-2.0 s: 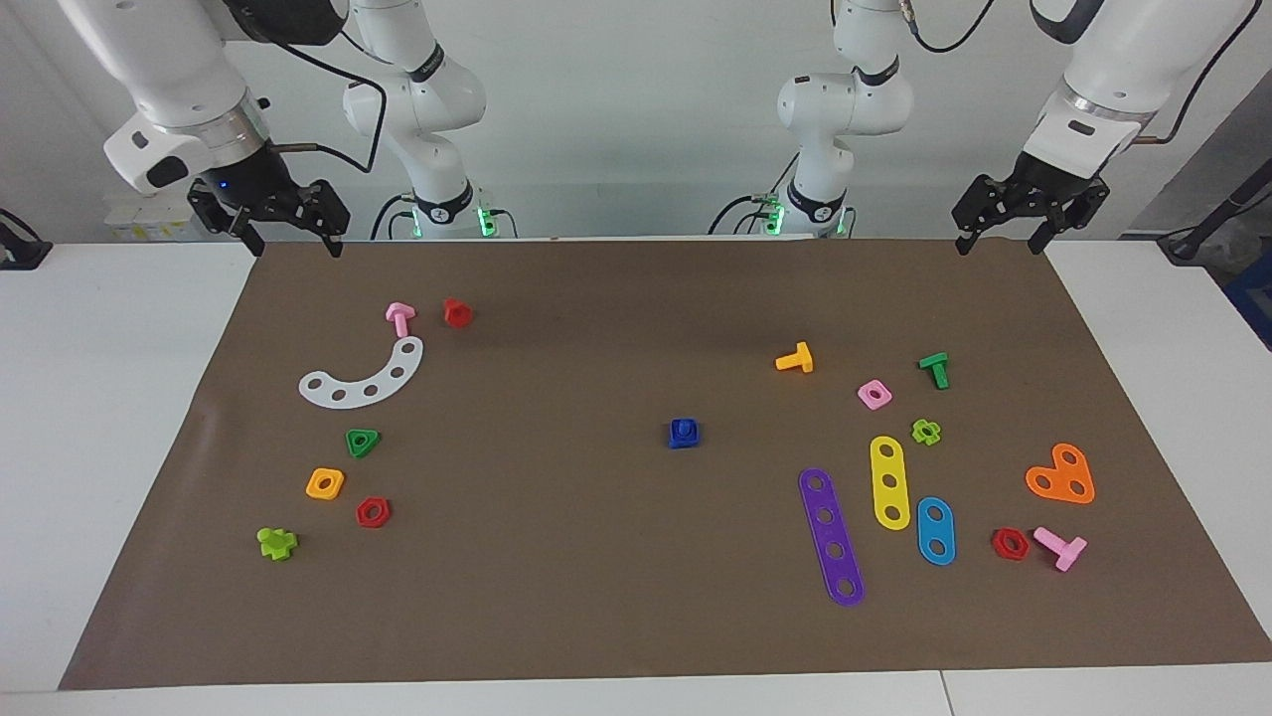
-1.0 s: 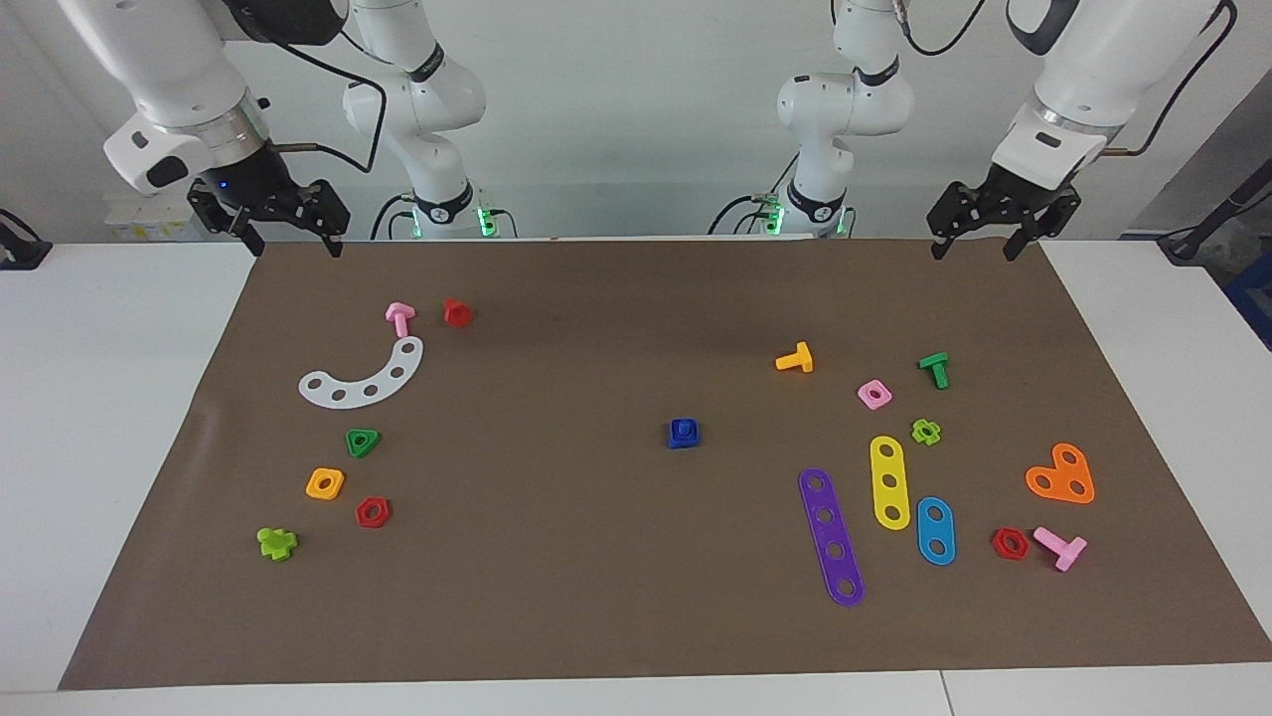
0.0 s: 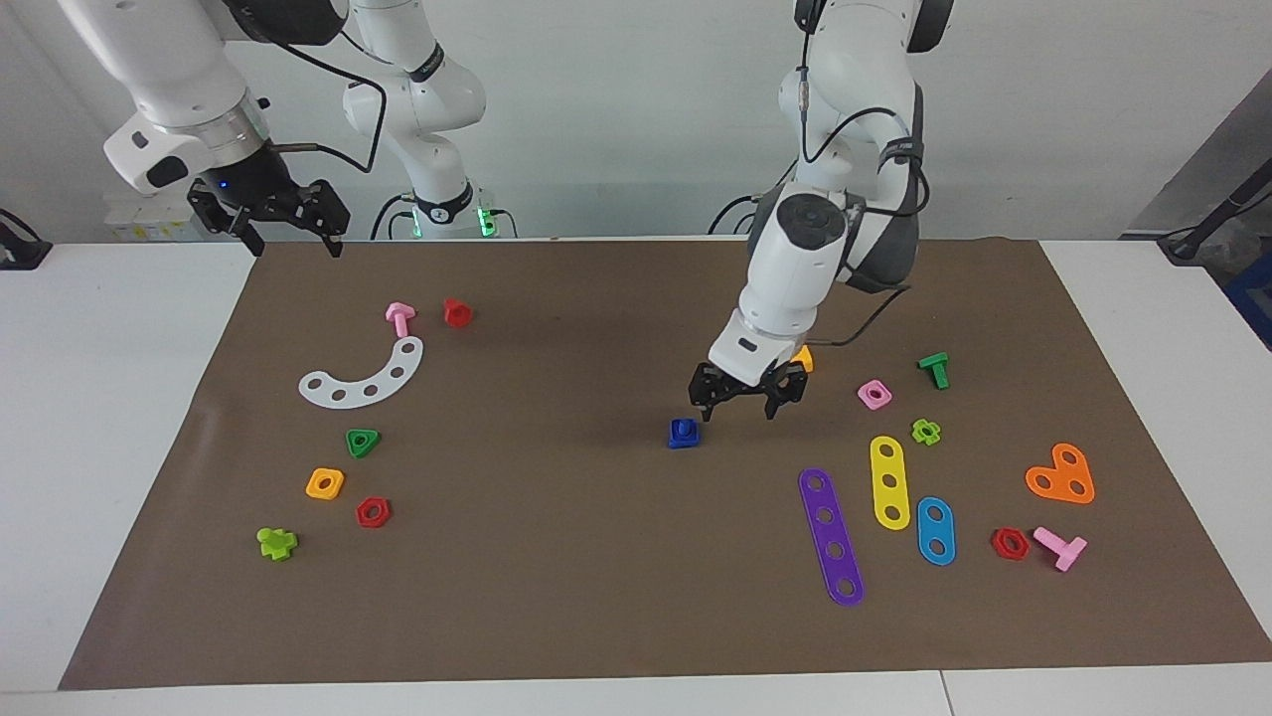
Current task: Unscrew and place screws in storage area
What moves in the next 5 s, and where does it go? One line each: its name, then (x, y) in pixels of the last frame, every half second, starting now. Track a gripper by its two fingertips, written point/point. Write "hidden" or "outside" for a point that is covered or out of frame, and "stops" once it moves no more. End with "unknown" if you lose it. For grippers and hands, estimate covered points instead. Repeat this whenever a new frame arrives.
blue square nut: (684, 428) (684, 428) (684, 428) (685, 426) (688, 424) (696, 421) (742, 424) (823, 432) stops
robot's left gripper: (711, 411)/(769, 409) (671, 436)/(722, 436) (659, 428)/(702, 429) (666, 430)/(703, 431) (671, 431)/(697, 432) (674, 425)/(701, 425) (748, 432)/(776, 430) (813, 428)/(839, 429) (797, 425)/(840, 427) (829, 395)/(884, 397) (930, 331)/(988, 336)
robot's right gripper: (263, 251)/(335, 252) (264, 251)/(336, 252) (282, 267)/(353, 266) (303, 285)/(374, 282) (317, 290)/(387, 286) (323, 289)/(393, 284) (454, 302)/(521, 303) (607, 381)/(665, 381) (655, 442)/(711, 441) (657, 446)/(704, 446) (673, 449)/(687, 449)

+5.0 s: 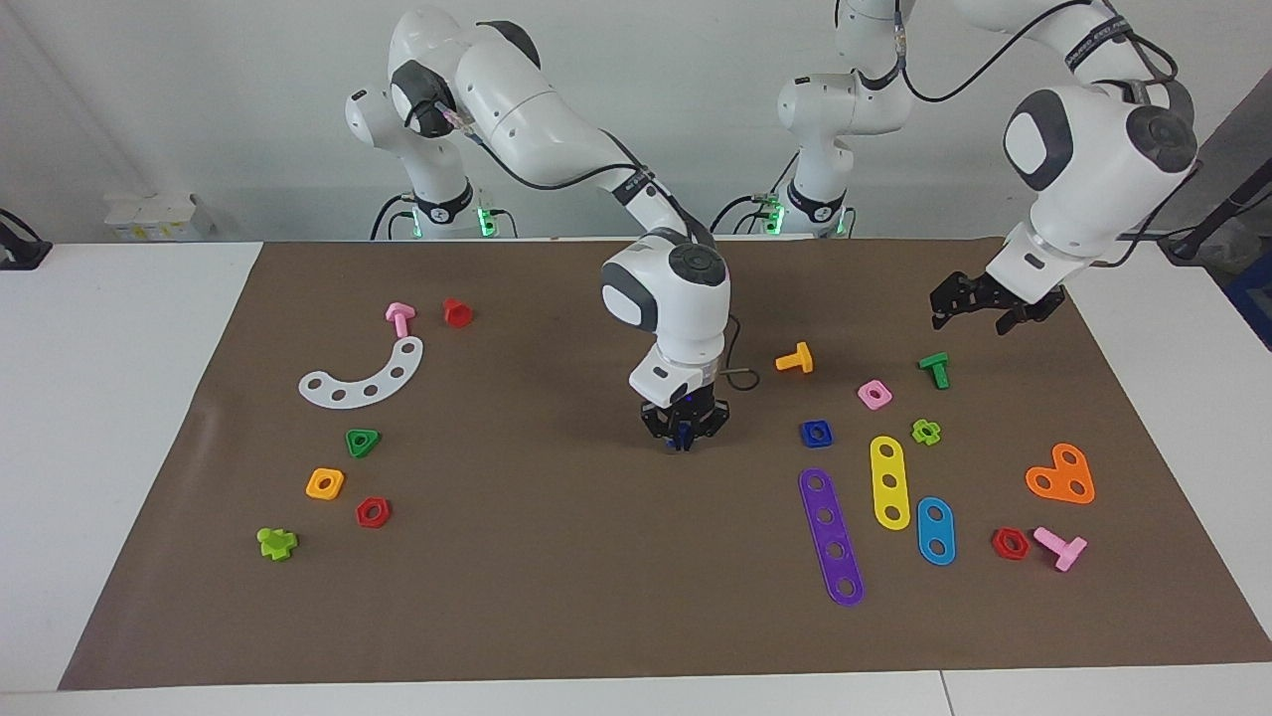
blue triangular-head screw: (684, 436) (680, 435) (600, 460) (499, 472) (437, 464) (409, 447) stops
robot's left gripper: (933, 327)/(992, 332) (959, 258)/(1023, 260) (966, 247)/(1034, 246) (963, 249)/(1030, 247) (963, 254)/(1031, 254) (972, 258)/(1039, 258) stops
robot's right gripper: (674, 449)/(685, 449) (676, 451)/(682, 451) (633, 470)/(640, 470) (460, 493)/(467, 493) (412, 475)/(419, 474) (390, 457)/(396, 457) (399, 456)/(405, 456) (385, 454)/(422, 451) (346, 423)/(407, 425) (295, 316)/(363, 324) (250, 252)/(320, 263)

